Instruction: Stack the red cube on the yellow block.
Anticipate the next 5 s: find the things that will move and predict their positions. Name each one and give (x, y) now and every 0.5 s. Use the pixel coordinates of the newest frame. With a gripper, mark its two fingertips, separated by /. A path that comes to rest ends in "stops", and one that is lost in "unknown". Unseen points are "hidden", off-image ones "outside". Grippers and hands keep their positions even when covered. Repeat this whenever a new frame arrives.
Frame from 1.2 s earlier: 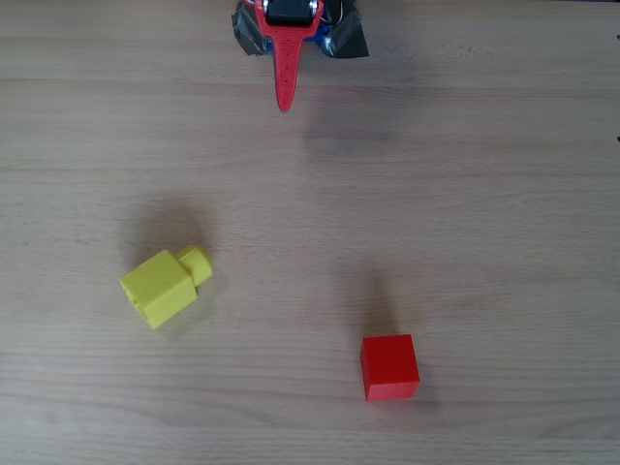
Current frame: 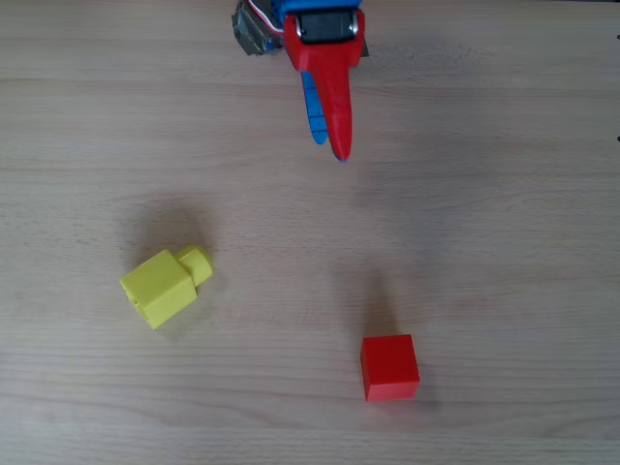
red cube: (389, 367) (389, 367) (389, 367) (389, 367) (390, 366) (390, 365) (379, 352) (323, 291) (267, 230) (215, 186) (161, 229)
gripper: (324, 144)/(342, 184) (354, 218)/(380, 288) (370, 267)/(401, 346) (376, 304)/(406, 388) (372, 331)/(400, 421) (376, 351)/(391, 391) (374, 349)/(383, 378) (303, 286)/(304, 309) (286, 220)/(290, 233) (225, 183)/(222, 187) (147, 221)/(133, 225)

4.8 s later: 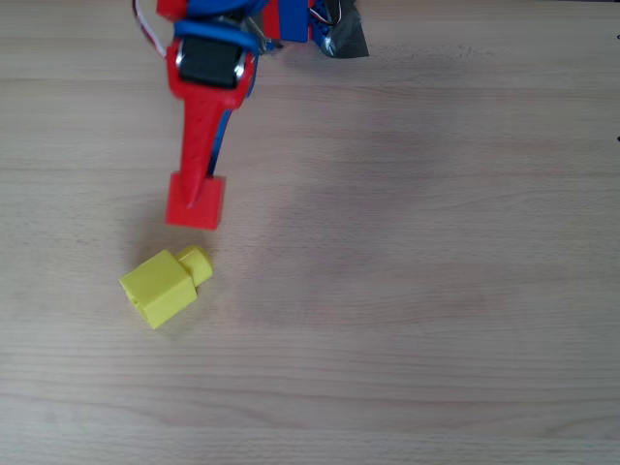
red cube: (196, 201) (127, 253) (132, 227) (137, 213) (142, 226) (156, 244) (166, 255) (160, 264) stops
yellow block: (166, 286) (166, 286) (166, 286) (166, 286) (166, 286) (166, 286) (161, 289) (157, 297) stops
gripper: (197, 204)/(189, 209) (132, 263)/(114, 277) (145, 230)/(120, 247) (168, 200)/(144, 224) (156, 218)/(132, 243) (165, 235)/(143, 261) (179, 246)/(157, 273) (174, 255)/(151, 281) (182, 250)/(121, 325) (198, 251)/(143, 329) (259, 256)/(229, 340)

